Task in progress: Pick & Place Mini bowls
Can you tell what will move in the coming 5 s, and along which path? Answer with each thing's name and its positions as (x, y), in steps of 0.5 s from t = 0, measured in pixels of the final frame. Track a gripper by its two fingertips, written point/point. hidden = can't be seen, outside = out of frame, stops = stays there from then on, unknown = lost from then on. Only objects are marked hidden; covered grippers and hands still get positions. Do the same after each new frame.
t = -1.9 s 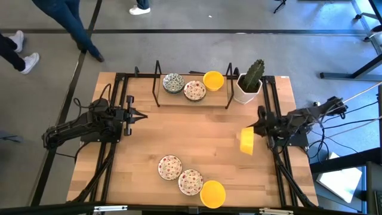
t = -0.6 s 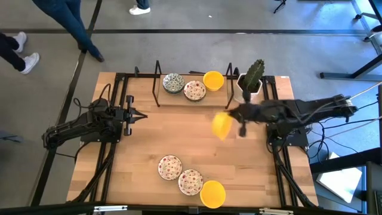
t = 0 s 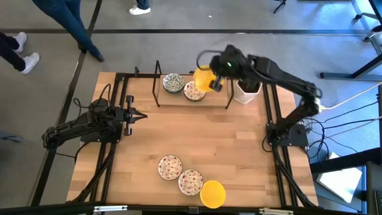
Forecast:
yellow bowl: (205, 78) (209, 66) (212, 72) (213, 78) stops
robot's right gripper: (211, 65)/(211, 64) (215, 57)/(215, 57) (217, 64)/(217, 64) (218, 70)/(218, 70) (217, 73)/(219, 71) (215, 71)/(218, 67) (196, 63)/(198, 58) (215, 80)/(215, 80) (237, 110)/(236, 109) (244, 124)/(244, 124) (243, 129)/(243, 129)

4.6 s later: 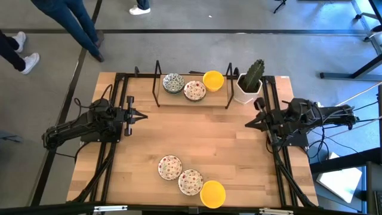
robot's left gripper: (148, 117)/(148, 117) (148, 117)/(148, 117) (148, 117)/(148, 117) (148, 106)/(148, 106) (164, 103)/(164, 103) (179, 119)/(179, 121) (175, 140)/(172, 148) (173, 149)/(169, 158) (173, 152)/(169, 160) (172, 157)/(171, 158) (174, 159)/(173, 159)
robot's right gripper: (245, 125)/(245, 125) (242, 129)/(241, 129) (238, 128)/(238, 128) stops

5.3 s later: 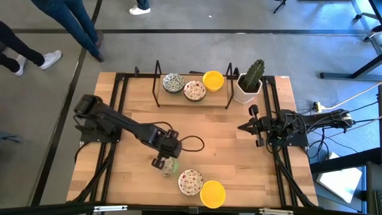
green bowl with floral interior: (169, 165) (169, 156) (165, 144) (169, 127) (179, 107) (190, 87) (192, 85) (194, 88) stops
robot's left gripper: (173, 154)/(173, 154) (170, 144)/(170, 144) (160, 128)/(160, 128) (164, 124)/(164, 124) (172, 90)/(172, 90) (185, 73)/(185, 73) (188, 76)/(188, 76) (191, 79)/(191, 79) (191, 81)/(191, 81) (193, 80)/(193, 82) (197, 80)/(197, 83)

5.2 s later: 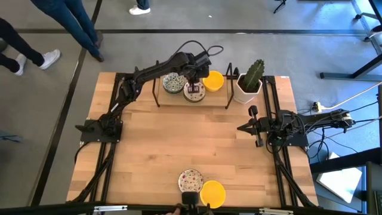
robot's left gripper: (196, 78)/(196, 79) (192, 84)/(192, 84) (187, 81)/(187, 81) (183, 81)/(183, 81) (185, 77)/(185, 77) (187, 76)/(187, 76) (178, 80)/(178, 80) (161, 107)/(161, 107) (153, 110)/(153, 110) (148, 116)/(148, 116) (147, 119)/(147, 119)

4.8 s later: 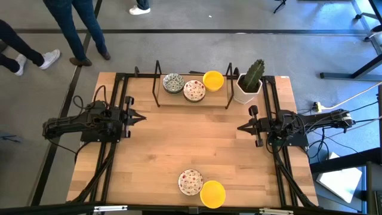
yellow bowl: (213, 194) (213, 194) (213, 194) (213, 194) (213, 194) (213, 194) (213, 194) (213, 193) (218, 186) (222, 170) (229, 151)
robot's right gripper: (237, 130)/(237, 129) (237, 130)/(237, 129) (235, 127)/(235, 127) (220, 149)/(220, 148) (217, 180)/(213, 172) (214, 189)/(209, 179) (214, 190)/(210, 180) (214, 188)/(211, 180) (216, 179)/(216, 178) (216, 162)/(215, 162) (226, 127)/(226, 127)

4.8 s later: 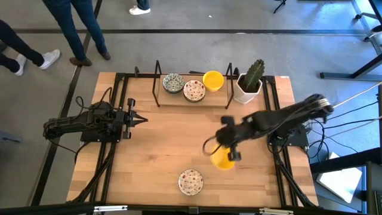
yellow bowl: (223, 156) (239, 142) (255, 128) (254, 126) (249, 126) (228, 110) (217, 75) (215, 70) (214, 74) (213, 77) (213, 78)
robot's right gripper: (217, 145)/(217, 145) (245, 110)/(245, 110) (254, 115)/(254, 115) (250, 121)/(250, 120) (247, 117)/(247, 117) (231, 101)/(231, 101) (220, 60)/(220, 60) (218, 57)/(218, 57) (216, 63)/(216, 63) (216, 69)/(216, 69) (215, 70)/(215, 70)

